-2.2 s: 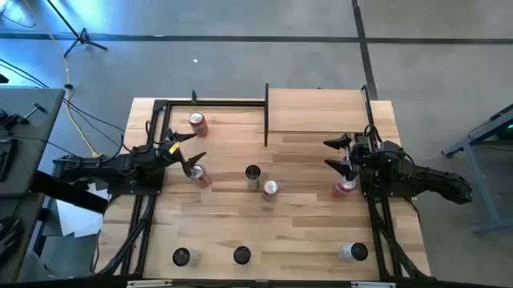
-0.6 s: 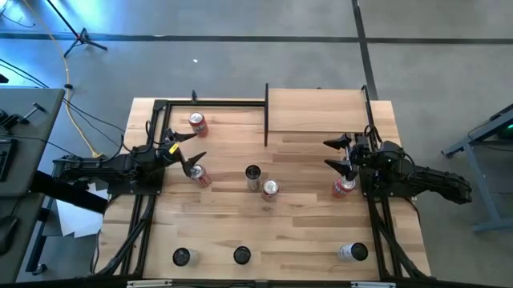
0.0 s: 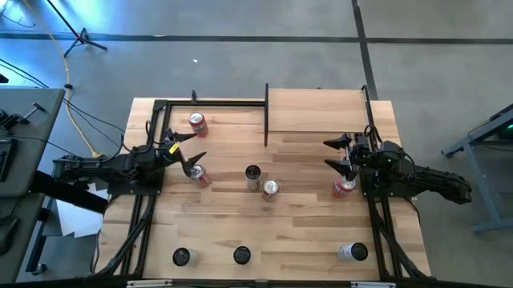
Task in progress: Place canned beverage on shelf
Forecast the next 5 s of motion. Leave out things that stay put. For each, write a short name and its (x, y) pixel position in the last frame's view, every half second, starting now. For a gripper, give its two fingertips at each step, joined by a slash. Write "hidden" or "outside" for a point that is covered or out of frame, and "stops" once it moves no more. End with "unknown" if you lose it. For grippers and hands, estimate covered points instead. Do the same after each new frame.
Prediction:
robot's left gripper: (198, 135)/(206, 152) (198, 136)/(206, 152) (198, 135)/(206, 152) (198, 135)/(206, 152) (197, 135)/(205, 151) (200, 138)/(206, 153) (183, 134)/(192, 145) (178, 134)/(189, 142) (176, 139)/(189, 145) (193, 132)/(205, 142) (190, 118)/(206, 123)

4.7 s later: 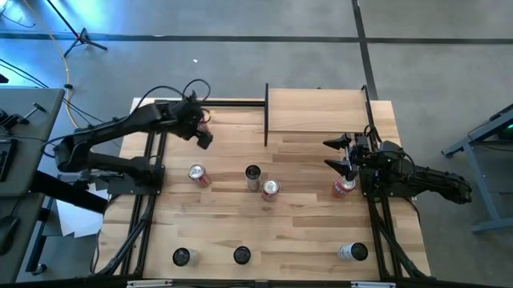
robot's left gripper: (197, 132)/(211, 140) (183, 115)/(201, 119) (187, 120)/(204, 123) (184, 113)/(202, 116) (188, 118)/(205, 120) (188, 118)/(205, 121) (190, 120)/(200, 121) (194, 121)/(198, 121) (193, 119)/(200, 121) (191, 109)/(207, 112) (193, 113)/(210, 115)

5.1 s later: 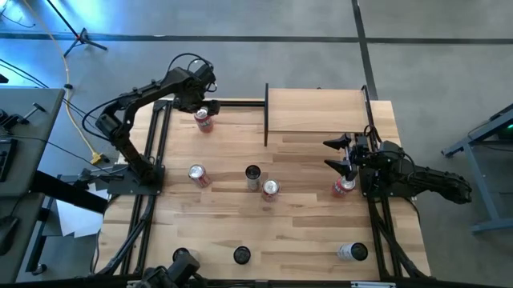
red soda can: (204, 121) (204, 121) (206, 122) (206, 122) (206, 124) (208, 125) (212, 117) (222, 114) (233, 114) (244, 130) (250, 143)
robot's left gripper: (192, 113)/(209, 116) (193, 115)/(209, 116) (197, 118)/(209, 118) (197, 120)/(207, 120) (197, 118)/(207, 118) (199, 120)/(209, 121) (201, 110)/(212, 111) (210, 110)/(221, 110) (223, 106)/(234, 110) (233, 122)/(243, 127) (242, 135)/(252, 141)

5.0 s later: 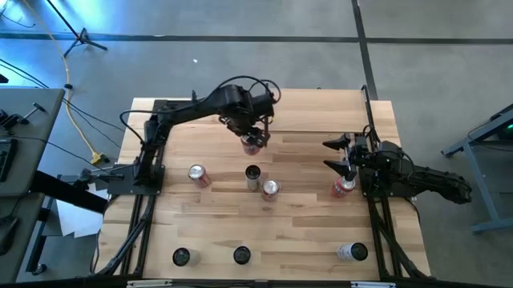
red soda can: (250, 143) (253, 146) (255, 149) (256, 152) (255, 155) stops
robot's left gripper: (242, 135)/(252, 141) (246, 140)/(255, 146) (250, 142)/(259, 148) (250, 144)/(260, 150) (248, 147)/(258, 154) (252, 148)/(261, 155) (251, 149)/(260, 156) (250, 148)/(262, 156) (248, 145)/(262, 154) (229, 151)/(246, 158) (232, 176)/(249, 183)

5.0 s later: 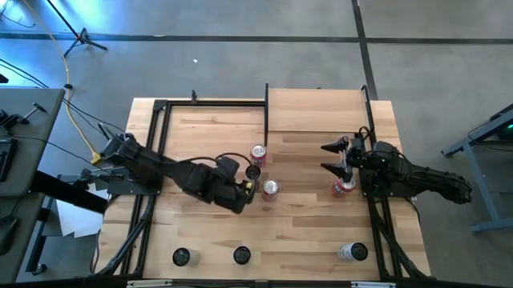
silver can with black top: (253, 178) (253, 178) (253, 178) hidden hidden hidden hidden hidden hidden (275, 111) (277, 105)
robot's left gripper: (232, 176)/(249, 183) (244, 177)/(260, 183) (245, 173)/(262, 179) (245, 165)/(263, 172) (246, 171)/(262, 175) (251, 175)/(263, 177) (252, 164)/(264, 169) (267, 138)/(277, 146) (272, 111)/(281, 119) (274, 97)/(283, 104) (275, 91)/(284, 97)

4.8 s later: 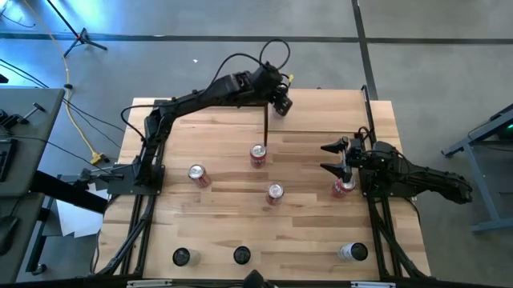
silver can with black top: (277, 106) (276, 104) (275, 101) (276, 97) (276, 93) (276, 92) (275, 93) (275, 93) (275, 93) (275, 94) (273, 98)
robot's left gripper: (275, 91)/(284, 97) (275, 90)/(284, 97) (274, 83)/(282, 90) (274, 76)/(282, 83) (278, 79)/(286, 86) (274, 80)/(282, 87) (274, 77)/(282, 84) (273, 77)/(283, 86) (273, 76)/(284, 85) (273, 76)/(285, 85) (265, 84)/(278, 94)

